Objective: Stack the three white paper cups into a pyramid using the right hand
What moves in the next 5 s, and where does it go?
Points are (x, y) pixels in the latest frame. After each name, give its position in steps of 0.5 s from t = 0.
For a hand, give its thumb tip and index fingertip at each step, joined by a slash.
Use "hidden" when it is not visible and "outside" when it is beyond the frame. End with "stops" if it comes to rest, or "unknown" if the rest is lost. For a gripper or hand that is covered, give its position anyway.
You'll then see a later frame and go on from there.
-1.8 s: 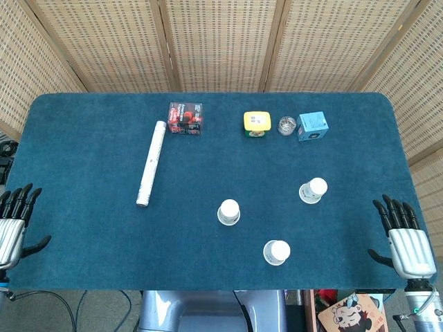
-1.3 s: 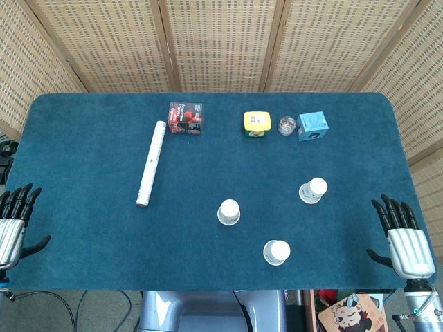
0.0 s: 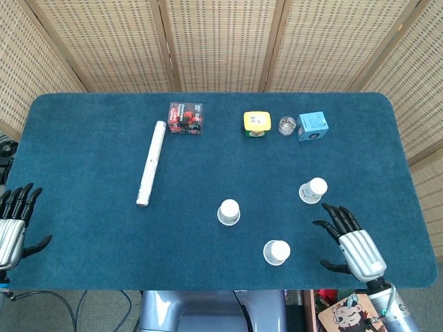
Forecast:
white paper cup: (276, 252) (276, 252) (276, 252) (276, 252) (276, 252) (276, 251) (267, 233) (264, 221) (258, 217) (255, 215) (253, 213)
right robot hand: (320, 261)/(313, 222) (294, 268)/(285, 235) (284, 268)/(273, 238) (283, 265)/(273, 236) (283, 263)/(275, 237) (284, 262)/(278, 239) (275, 245)/(268, 222) (271, 230)/(265, 209) (265, 226)/(259, 205) (260, 224)/(255, 203) (259, 222)/(253, 199)

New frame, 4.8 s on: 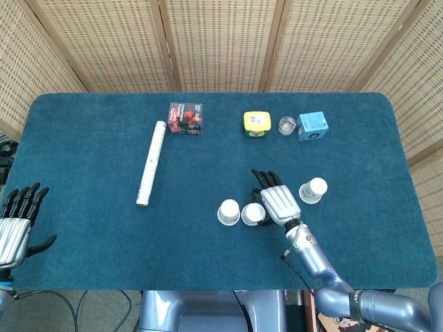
white paper cup: (313, 191) (313, 191) (313, 191) (313, 191) (313, 191) (313, 191) (312, 192) (304, 188) (281, 190) (261, 198) (250, 208)
right robot hand: (258, 223)/(253, 202) (260, 222)/(252, 194) (274, 218)/(264, 184) (302, 201)/(296, 167) (316, 201)/(313, 169) (318, 198)/(316, 172) (317, 199)/(317, 179) (310, 196)/(310, 175) (289, 199)/(286, 176) (270, 207)/(263, 184) (258, 217)/(251, 194)

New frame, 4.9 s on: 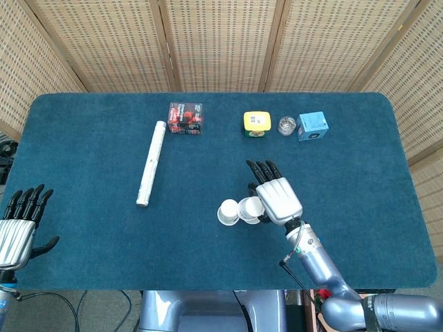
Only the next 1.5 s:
right robot hand: (259, 218)/(251, 194) (255, 215)/(248, 192) (256, 215)/(245, 186) (276, 206)/(266, 173)

